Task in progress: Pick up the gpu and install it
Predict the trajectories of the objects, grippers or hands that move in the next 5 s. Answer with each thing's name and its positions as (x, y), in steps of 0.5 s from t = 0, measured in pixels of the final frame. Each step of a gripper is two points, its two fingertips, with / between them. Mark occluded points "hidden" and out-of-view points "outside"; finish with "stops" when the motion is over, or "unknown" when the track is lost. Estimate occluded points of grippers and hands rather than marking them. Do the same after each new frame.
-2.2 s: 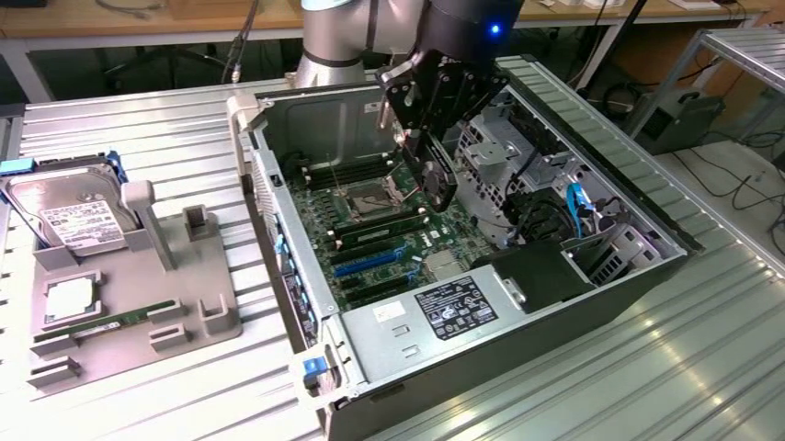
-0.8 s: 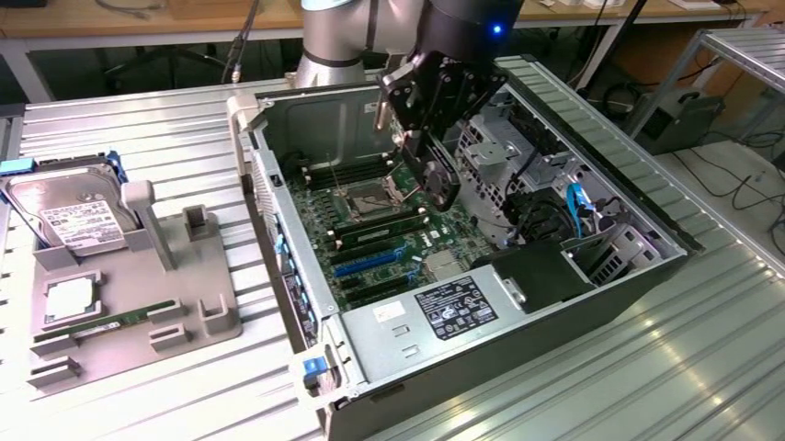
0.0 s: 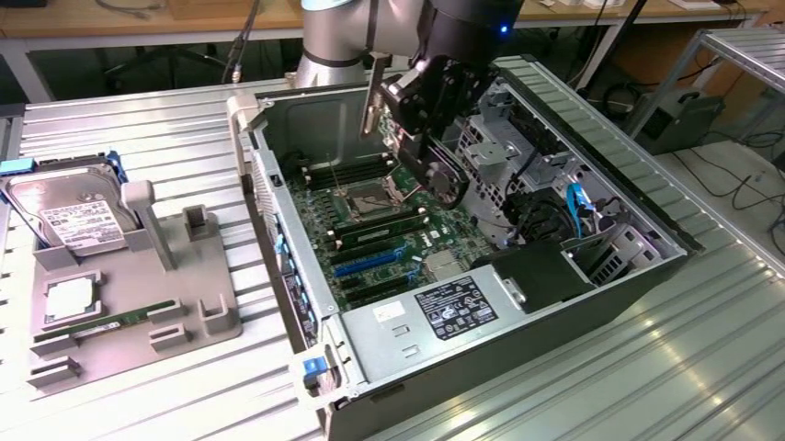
graphics card with black fan: (416, 149) (414, 149) (412, 149) (411, 151) (409, 152) (409, 154) (408, 157) (407, 160) (407, 163) (405, 166) (403, 169)
gripper: (493, 150)/(481, 153) (492, 150)/(481, 154) (491, 150)/(482, 156) (490, 151)/(483, 157) (490, 152)/(483, 159) (489, 153)/(484, 160) (488, 155)/(484, 163) (486, 157)/(484, 166) (485, 159)/(484, 168) (483, 162)/(483, 171) (481, 165)/(483, 174)

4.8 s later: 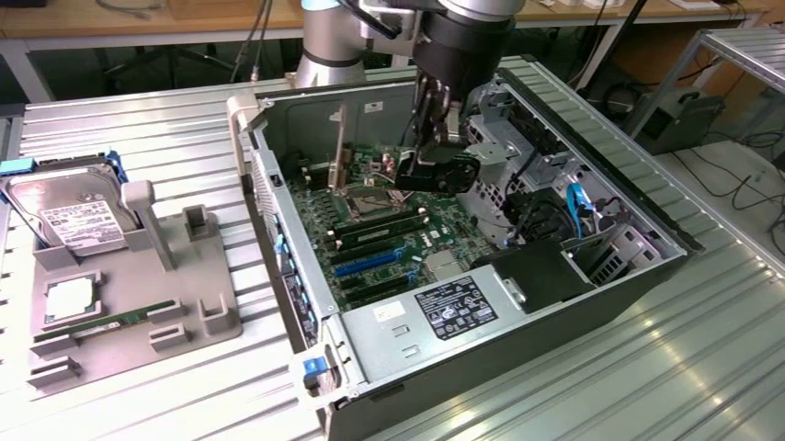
graphics card with black fan: (404, 168) (403, 171) (402, 174) (402, 177) (401, 180) (398, 182) (394, 186) (394, 186) (394, 186) (394, 186) (390, 195)
gripper: (482, 164)/(483, 173) (480, 167)/(483, 177) (477, 173)/(481, 183) (475, 177)/(481, 186) (475, 177)/(481, 186) (475, 177)/(480, 186) (469, 181)/(474, 191) (468, 181)/(473, 191) (468, 181)/(473, 191) (468, 182)/(473, 191) (465, 187)/(470, 196)

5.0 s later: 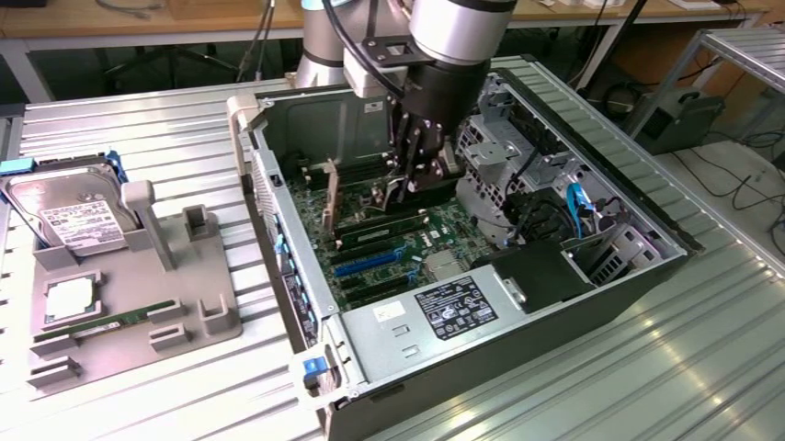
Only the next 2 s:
graphics card with black fan: (390, 195) (382, 206) (376, 216) (373, 223) (372, 227)
gripper: (465, 187)/(470, 196) (454, 195)/(458, 205) (449, 204)/(454, 214) (447, 214)/(452, 224) (442, 220)/(447, 230)

